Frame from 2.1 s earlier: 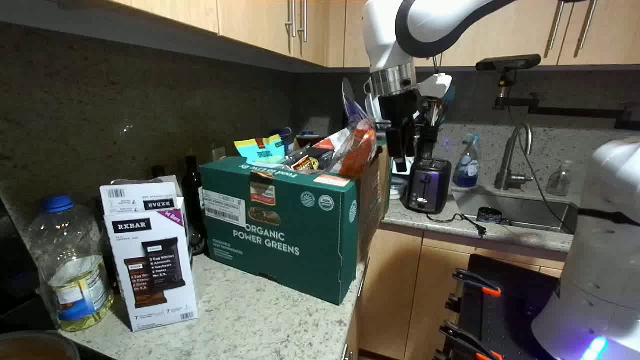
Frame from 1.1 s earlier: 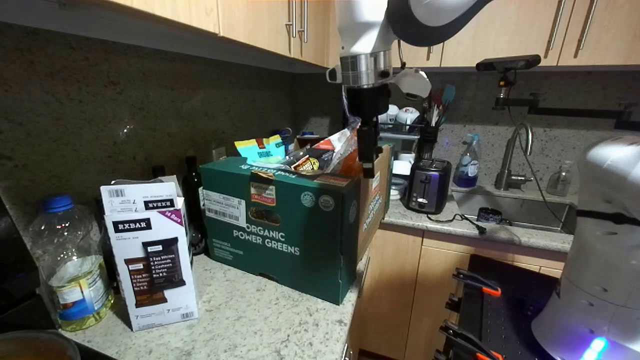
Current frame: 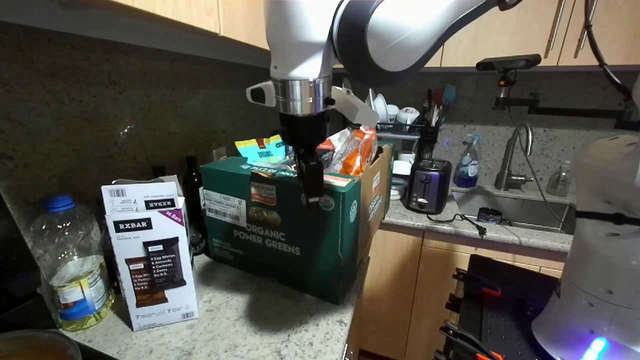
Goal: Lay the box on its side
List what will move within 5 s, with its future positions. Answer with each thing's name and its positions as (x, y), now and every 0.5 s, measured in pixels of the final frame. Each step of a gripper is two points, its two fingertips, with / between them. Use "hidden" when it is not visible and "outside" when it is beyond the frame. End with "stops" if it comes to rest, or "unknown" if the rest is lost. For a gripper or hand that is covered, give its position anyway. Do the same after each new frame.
gripper: (302, 181)/(311, 207) (302, 181)/(311, 207) (292, 180)/(301, 206) (258, 181)/(269, 209) (211, 186)/(227, 218) (174, 176)/(190, 211) (160, 178)/(176, 213) (154, 197)/(162, 216) (151, 210)/(151, 211) (152, 214)/(152, 215) (157, 224)/(157, 225)

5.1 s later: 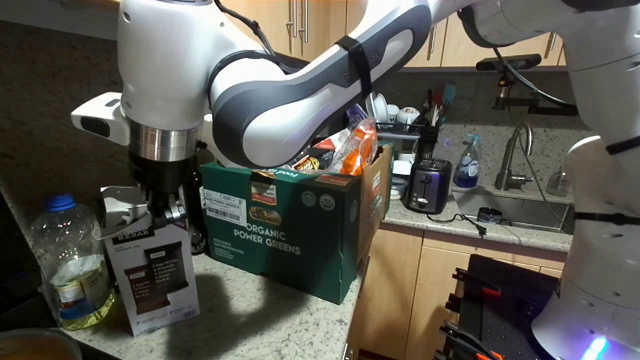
white RXBAR box: (151, 260) (159, 260) (167, 260) (170, 262) (176, 265) (188, 268) (201, 268) (213, 270) (219, 278) (224, 288) (224, 304)
gripper: (158, 224)/(158, 225) (179, 221)/(179, 222) (189, 222)/(189, 222) (194, 228)/(195, 228) (207, 233)/(207, 234) (227, 248)/(227, 248) (248, 264)/(249, 264) (261, 272)/(262, 272) (270, 286)/(271, 286) (269, 298)/(270, 298) (258, 293)/(273, 303)

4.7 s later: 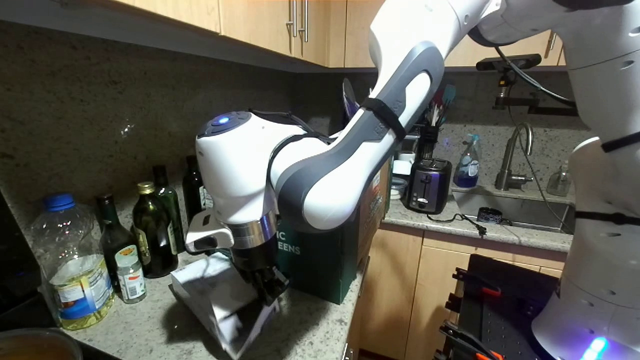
gripper: (265, 298)/(269, 301) (253, 289)/(277, 304) (244, 289)/(275, 310) (247, 287)/(285, 309) (253, 267)/(290, 288) (254, 273)/(292, 293) (254, 316)/(293, 334) (264, 353)/(279, 359) outside outside outside

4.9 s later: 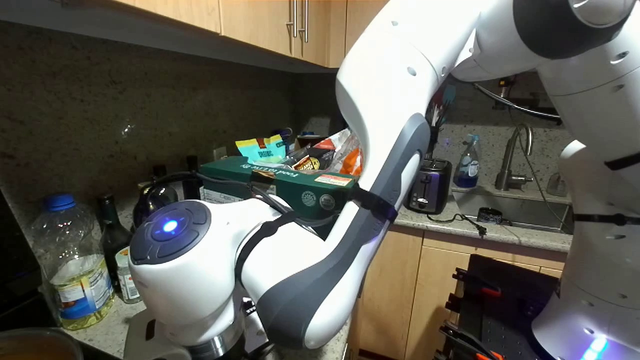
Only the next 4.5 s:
gripper: outside (238, 356)/(238, 357) (236, 327)/(236, 327) (242, 310)/(242, 311) (241, 314)/(241, 314) (239, 314)/(240, 314) (235, 316)/(235, 316) (225, 326)/(226, 326) (224, 329)/(225, 329) (235, 335)/(236, 335)

